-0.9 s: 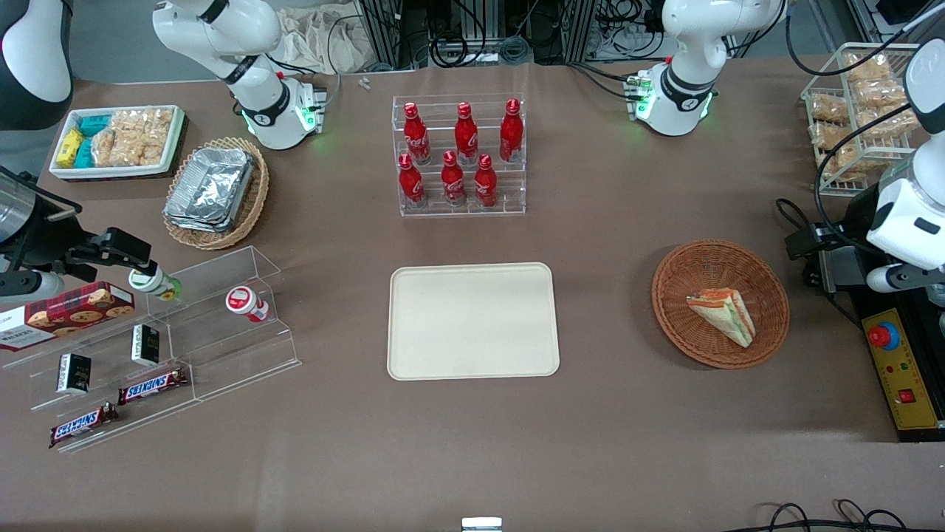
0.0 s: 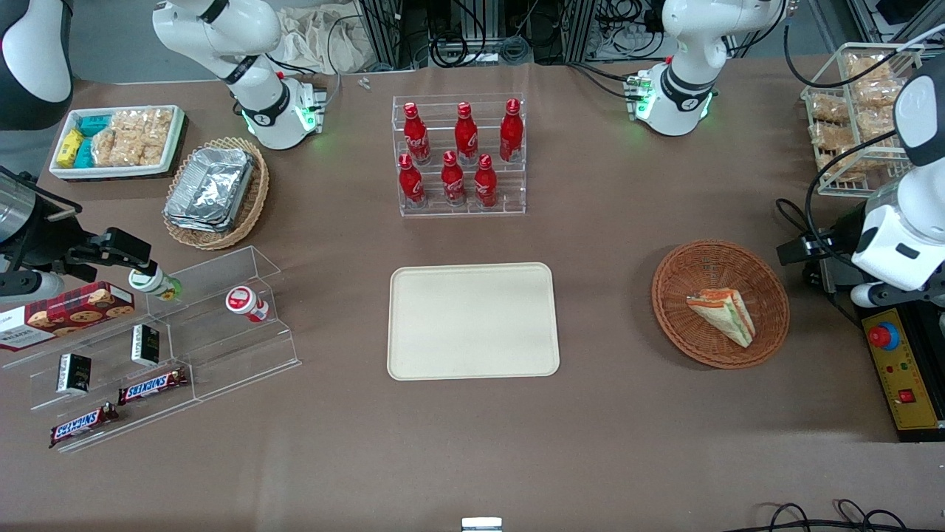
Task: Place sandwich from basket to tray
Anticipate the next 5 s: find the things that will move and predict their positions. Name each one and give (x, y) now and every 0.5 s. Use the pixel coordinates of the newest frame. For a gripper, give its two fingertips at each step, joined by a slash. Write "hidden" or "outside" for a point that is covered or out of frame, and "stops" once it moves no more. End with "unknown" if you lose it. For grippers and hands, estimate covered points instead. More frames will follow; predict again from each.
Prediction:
wrapped triangular sandwich: (723, 315) (723, 315) (723, 315) (723, 315) (723, 315) (723, 315) (727, 315) (757, 298) (779, 277) (696, 282) hidden
gripper: (782, 262)/(836, 251) (755, 294)/(794, 268) (730, 313)/(758, 285) (722, 316)/(745, 287) (727, 319)/(748, 289) (724, 321)/(742, 292) (729, 314)/(734, 306) (758, 299)/(762, 295) (807, 265)/(813, 262) (699, 265)/(706, 264) (577, 302)/(583, 301)

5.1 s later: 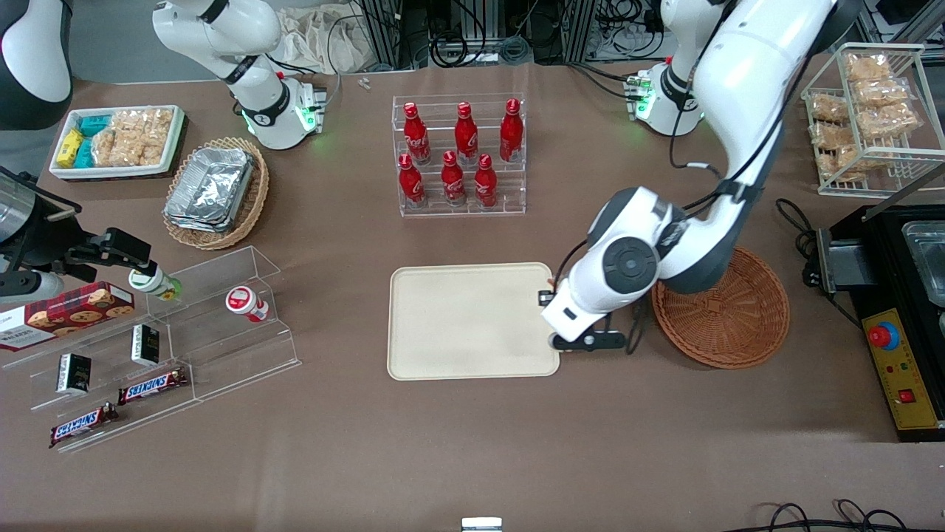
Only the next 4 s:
gripper: (559, 306)/(565, 306) (533, 308)/(539, 308) (526, 310)/(545, 310) (518, 315)/(558, 315) (578, 336)/(624, 330) (662, 320)/(712, 306) (719, 280)/(773, 266) (814, 256)/(874, 251) (820, 257)/(881, 253)

